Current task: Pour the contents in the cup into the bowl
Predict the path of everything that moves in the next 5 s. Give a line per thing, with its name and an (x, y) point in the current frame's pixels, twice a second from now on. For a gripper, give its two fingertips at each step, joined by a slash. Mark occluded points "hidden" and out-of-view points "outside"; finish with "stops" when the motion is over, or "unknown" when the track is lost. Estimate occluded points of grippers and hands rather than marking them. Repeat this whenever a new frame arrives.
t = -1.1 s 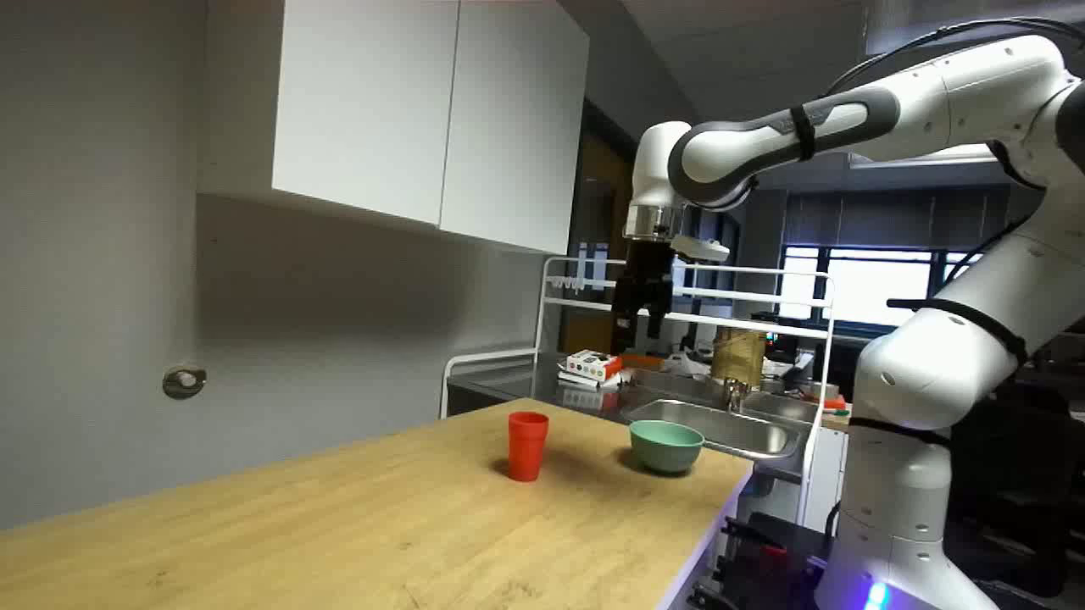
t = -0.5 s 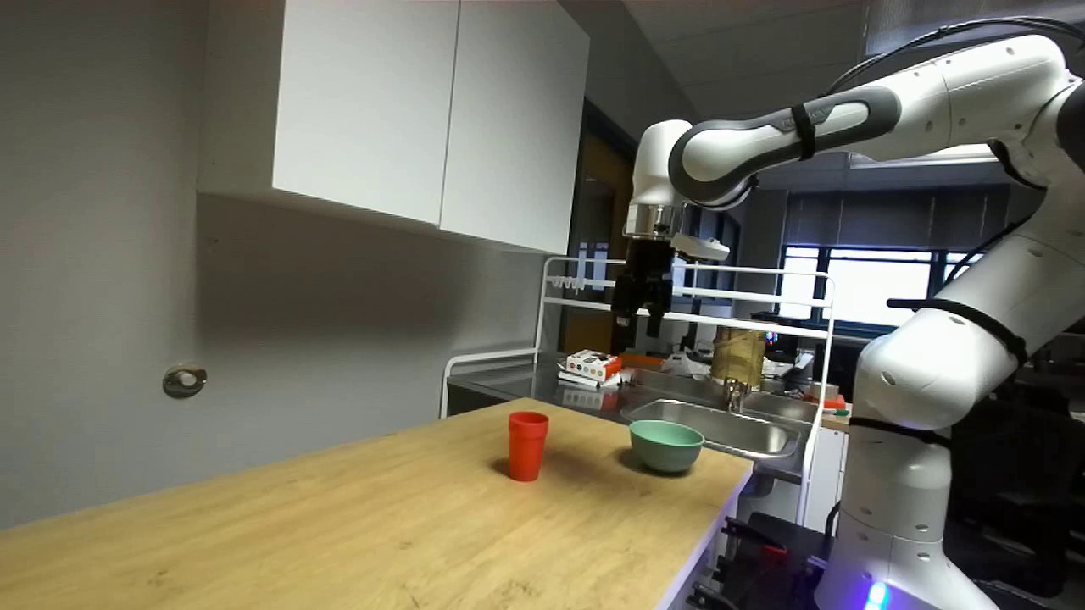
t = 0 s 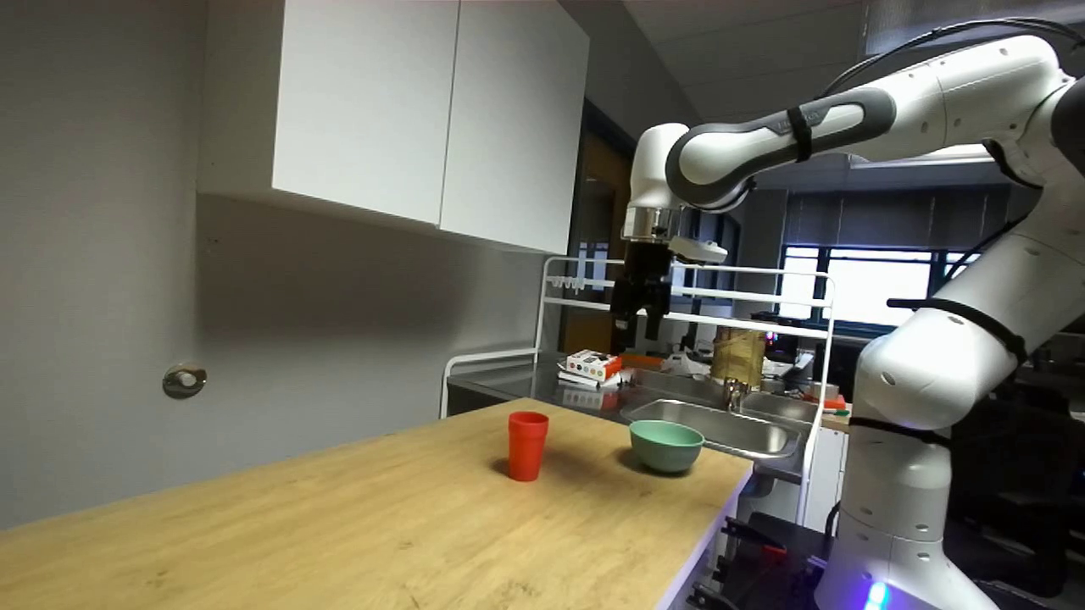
red plastic cup: (527, 446) (527, 446) (527, 446) (527, 446) (526, 446) (517, 445) (514, 437) (547, 414) (587, 402) (608, 394) (614, 388)
gripper: (650, 338)/(624, 342) (607, 356)/(581, 361) (553, 378)/(523, 384) (526, 405)/(493, 412) (518, 424)/(483, 432) (505, 432)/(489, 436) (502, 422)/(500, 423) (540, 398)/(537, 398) (579, 385)/(577, 384) (605, 377)/(602, 375) (615, 371)/(613, 369)

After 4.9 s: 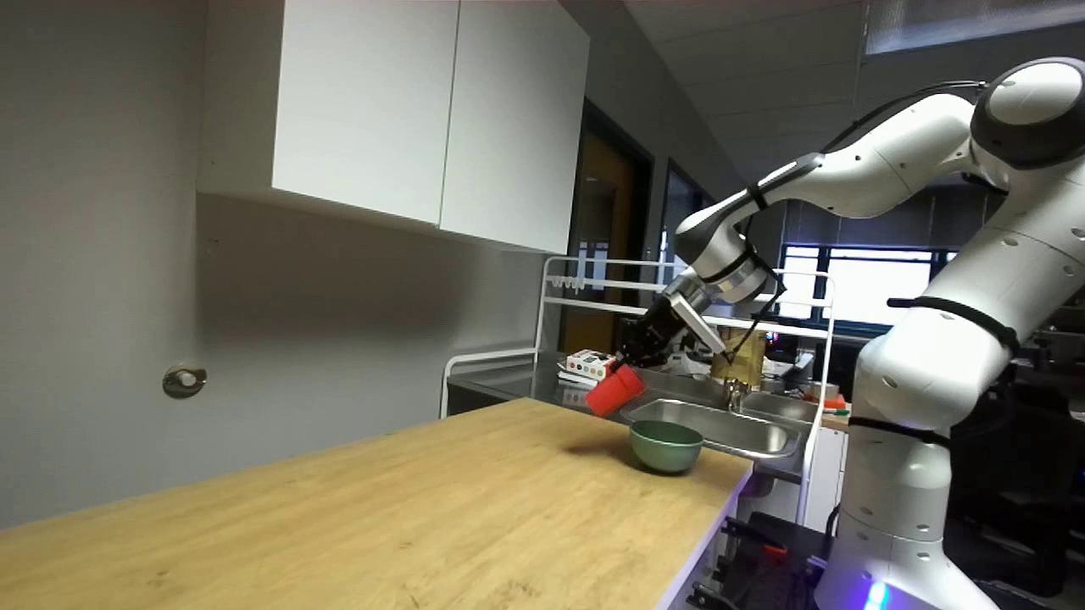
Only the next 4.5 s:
red plastic cup: (614, 390) (614, 383) (618, 380) (622, 376) (626, 373) (622, 369) (621, 369) (628, 375) (637, 380) (648, 381)
gripper: (614, 374)/(612, 372) (617, 368)/(616, 366) (616, 356)/(616, 354) (626, 355)/(626, 352) (635, 361)/(635, 358) (632, 356)/(633, 354) (632, 359)/(632, 357) (640, 368)/(641, 366) (654, 375)/(655, 373) (663, 377)/(664, 375)

